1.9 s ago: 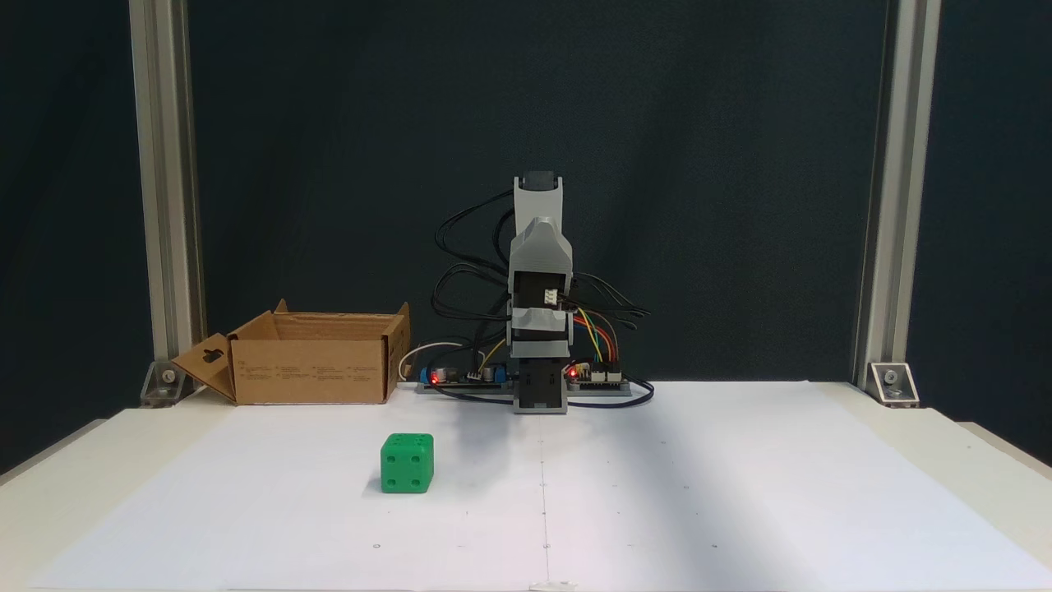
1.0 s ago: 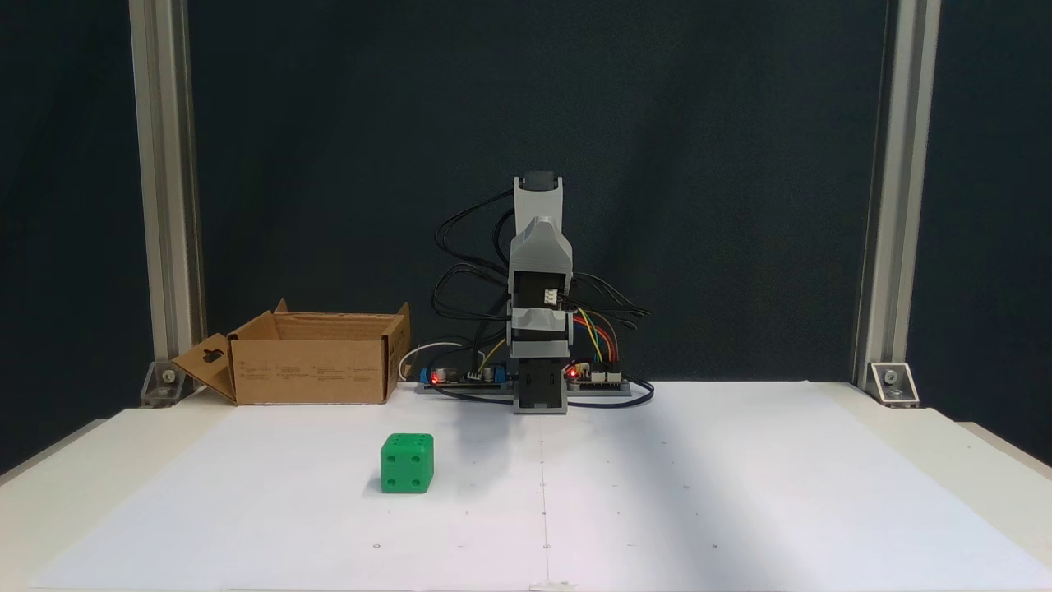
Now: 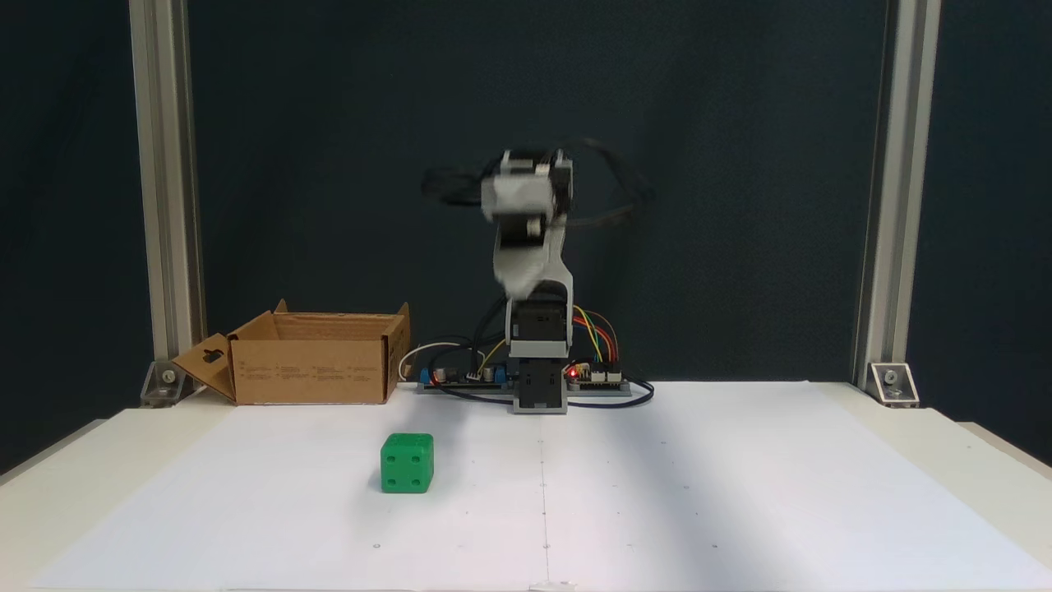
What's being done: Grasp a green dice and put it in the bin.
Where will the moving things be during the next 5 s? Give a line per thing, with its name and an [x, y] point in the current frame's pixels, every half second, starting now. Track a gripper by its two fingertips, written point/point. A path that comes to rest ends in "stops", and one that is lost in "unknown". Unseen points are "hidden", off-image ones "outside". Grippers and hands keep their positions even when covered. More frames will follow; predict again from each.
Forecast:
grey robot gripper: [515, 206]/[516, 296] [515, 299]/[528, 329] [488, 317]/[513, 324] [459, 326]/[484, 329] [431, 334]/[455, 334] [426, 354]/[445, 350] [408, 408]/[433, 393] [393, 425]/[420, 409] [392, 440]/[420, 424] [393, 468]/[422, 449] [389, 485]/[420, 463]

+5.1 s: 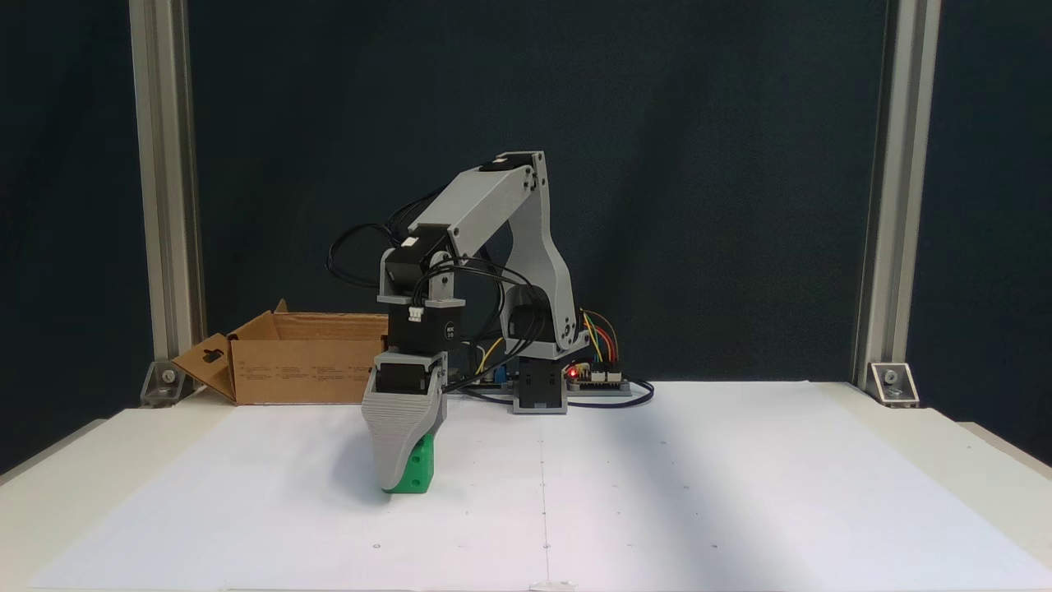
green dice: [408, 464] [409, 459] [430, 373] [407, 315] [355, 275] [291, 275] [302, 312] [357, 347] hidden hidden hidden
grey robot gripper: [388, 488]/[419, 465] [396, 490]/[419, 465] [420, 403]/[439, 383] [388, 338]/[419, 328] [319, 286]/[373, 291] [261, 273]/[307, 296] [276, 321]/[324, 327] [261, 304]/[324, 327] [239, 218]/[290, 266] [271, 162]/[321, 237] [430, 134]/[464, 229]

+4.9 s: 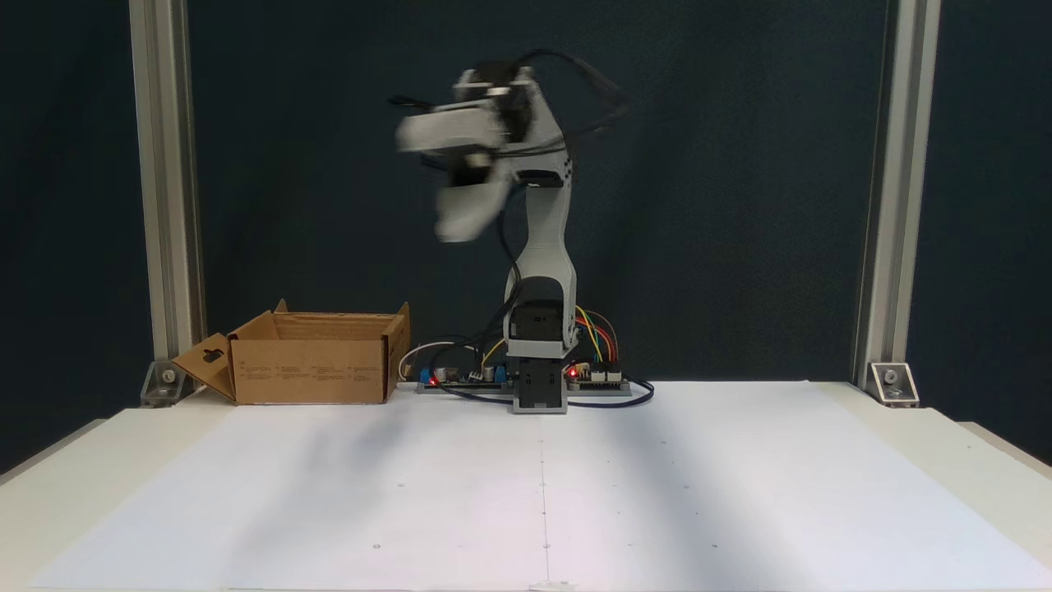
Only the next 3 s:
grey robot gripper: [399, 138]/[442, 233] [552, 118]/[552, 211] [531, 201]/[539, 304] [520, 250]/[529, 349] [524, 312]/[531, 403] [528, 327]/[533, 413] [533, 261]/[537, 355]

